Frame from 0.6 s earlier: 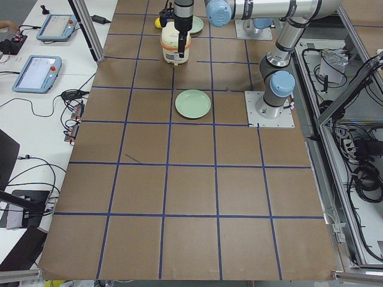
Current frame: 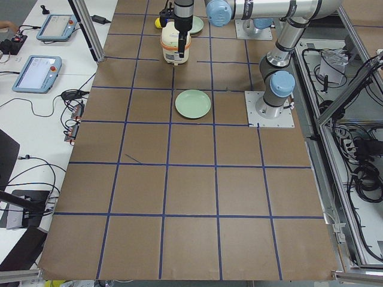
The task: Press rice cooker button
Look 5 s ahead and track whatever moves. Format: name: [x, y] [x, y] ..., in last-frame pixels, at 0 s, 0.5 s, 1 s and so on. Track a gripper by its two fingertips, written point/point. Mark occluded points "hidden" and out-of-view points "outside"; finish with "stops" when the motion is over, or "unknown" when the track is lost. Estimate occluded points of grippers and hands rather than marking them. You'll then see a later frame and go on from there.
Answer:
left gripper: [181, 26]/[181, 25] [181, 27]/[181, 26] [181, 29]/[181, 27] [181, 30]/[181, 29] [181, 31]/[181, 30] stops

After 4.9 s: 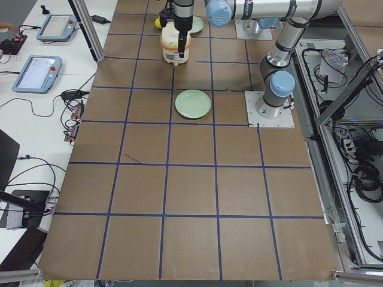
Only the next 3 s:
left gripper: [181, 34]/[181, 33] [181, 32]/[181, 31] [181, 31]/[181, 30] [181, 29]/[181, 28] [181, 27]/[181, 26] stops

